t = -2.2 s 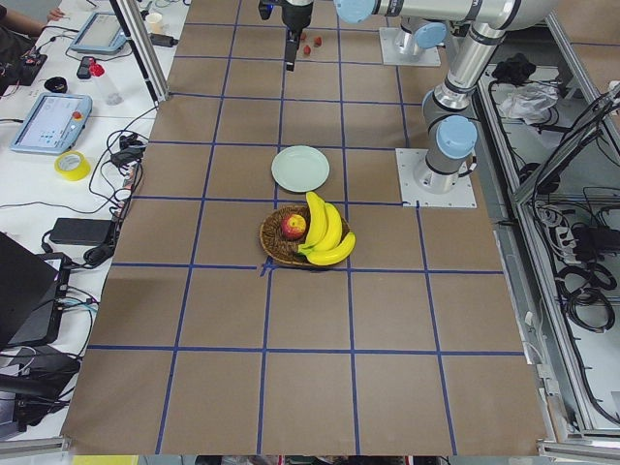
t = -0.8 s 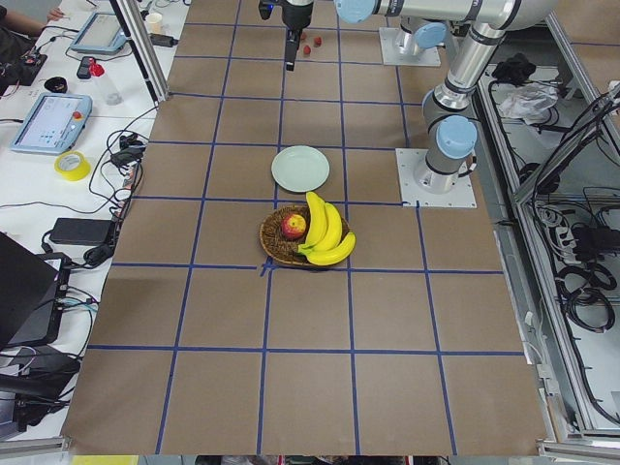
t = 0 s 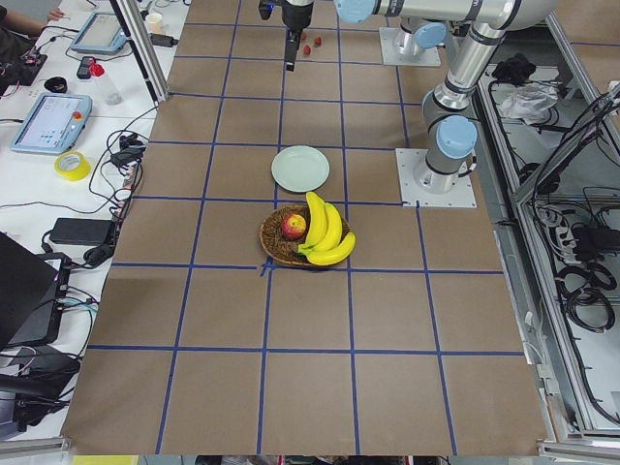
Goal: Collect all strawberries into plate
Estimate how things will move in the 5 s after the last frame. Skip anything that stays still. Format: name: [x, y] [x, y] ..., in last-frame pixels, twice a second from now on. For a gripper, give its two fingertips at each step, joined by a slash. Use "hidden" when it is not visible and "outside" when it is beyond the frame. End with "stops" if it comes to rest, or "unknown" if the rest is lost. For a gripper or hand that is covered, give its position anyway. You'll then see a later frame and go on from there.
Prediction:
red strawberry: [307, 50] [307, 50] [307, 50] [307, 50] [307, 50] [307, 50] [306, 49] [304, 62] [300, 81] [297, 90] [294, 97]
robot's right gripper: outside outside outside [304, 21]/[305, 8] [304, 53]/[304, 40] [306, 58]/[307, 47] [309, 56]/[309, 51] [301, 57]/[301, 53] [302, 82]/[303, 78] [295, 103]/[296, 99] [293, 107]/[295, 102]

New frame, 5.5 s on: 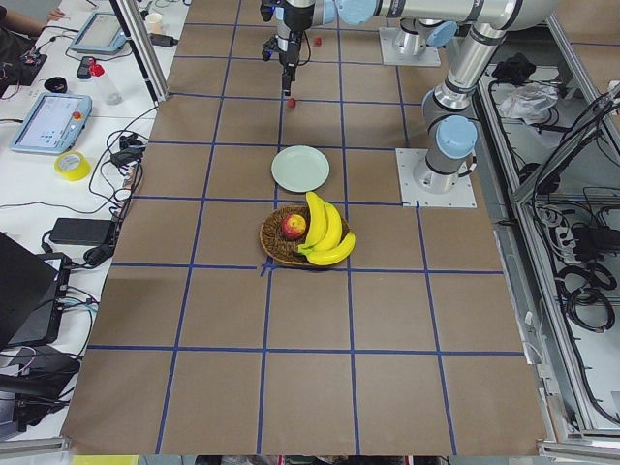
robot's left gripper: [292, 72]/[296, 53] [284, 71]/[287, 50] [277, 81]/[279, 61] [281, 99]/[285, 83] [288, 109]/[290, 94] [291, 110]/[292, 100] [289, 107]/[290, 102] [276, 120]/[276, 114] [278, 152]/[279, 146] [284, 162]/[285, 156] [286, 166]/[289, 153]
robot's right gripper: [289, 101]/[294, 88] [294, 64]/[298, 51] [303, 46]/[304, 33] [313, 46]/[313, 35] [319, 48]/[320, 41] [318, 46]/[318, 42] [315, 51]/[315, 46] [314, 75]/[315, 71] [306, 106]/[308, 102] [302, 123]/[305, 119] [299, 120]/[305, 111]

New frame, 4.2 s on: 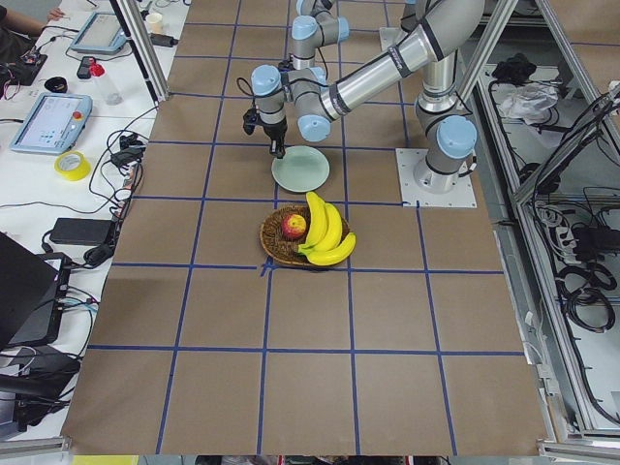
red strawberry: hidden hidden hidden hidden [301, 120] [301, 120] [301, 120] [301, 120] [297, 126] [291, 136] [285, 145]
robot's left gripper: [280, 158]/[281, 152] [287, 164]/[289, 156] [282, 162]/[284, 148] [282, 132]/[283, 118] [293, 112]/[297, 101] [300, 119]/[305, 109] [299, 123]/[305, 114] [298, 125]/[304, 116] [298, 125]/[303, 118] [291, 131]/[294, 126] [283, 147]/[286, 141]
robot's right gripper: [302, 117]/[305, 112] [302, 124]/[305, 119] [296, 105]/[303, 92] [296, 70]/[299, 58] [300, 45]/[299, 33] [302, 42]/[300, 31] [305, 43]/[304, 37] [302, 42]/[302, 37] [304, 63]/[305, 59] [311, 80]/[313, 76] [312, 99]/[314, 96]

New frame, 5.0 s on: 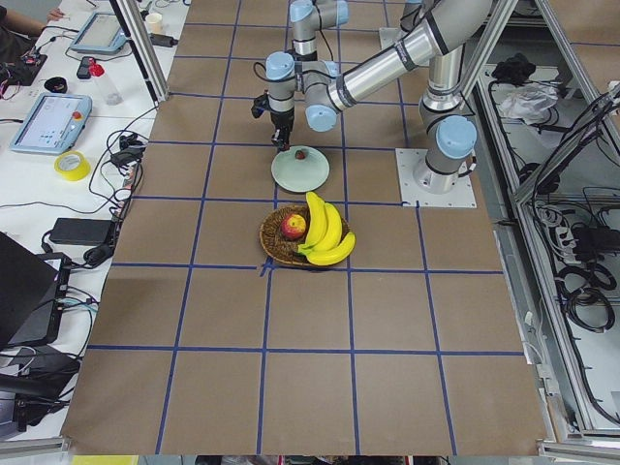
red strawberry: [285, 146] [283, 163] [282, 169] stops
red strawberry: hidden hidden [304, 113] [305, 114] [307, 115] [307, 115] [307, 115] [306, 118] [301, 133] [295, 148] [297, 160]
robot's left gripper: [283, 149]/[286, 143] [283, 168]/[286, 162] [280, 169]/[287, 155] [281, 149]/[287, 134] [293, 119]/[296, 105] [304, 114]/[305, 101] [305, 120]/[306, 108] [306, 120]/[306, 114] [292, 117]/[293, 111] [283, 142]/[284, 136] [296, 169]/[298, 162]
robot's right gripper: [311, 102]/[314, 98] [308, 118]/[312, 114] [302, 115]/[309, 104] [296, 74]/[300, 61] [295, 33]/[297, 20] outside outside outside stops

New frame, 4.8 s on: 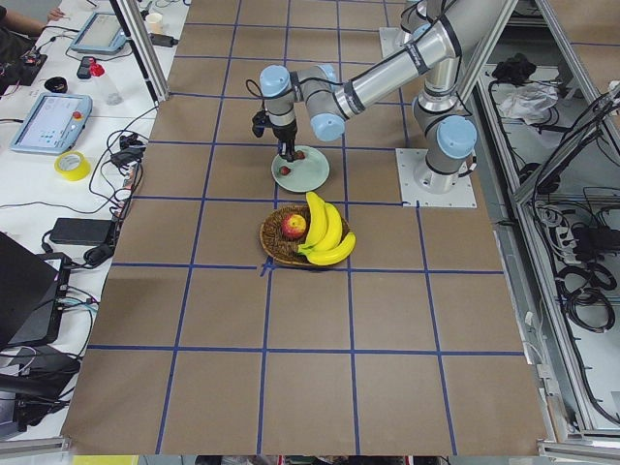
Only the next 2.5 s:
red strawberry: [293, 156] [301, 165] [310, 174] [314, 178] stops
robot's left gripper: [290, 161]/[291, 154] [299, 173]/[300, 165] [277, 152]/[281, 132] [289, 94]/[291, 74] [291, 64]/[293, 46] [292, 62]/[294, 43]

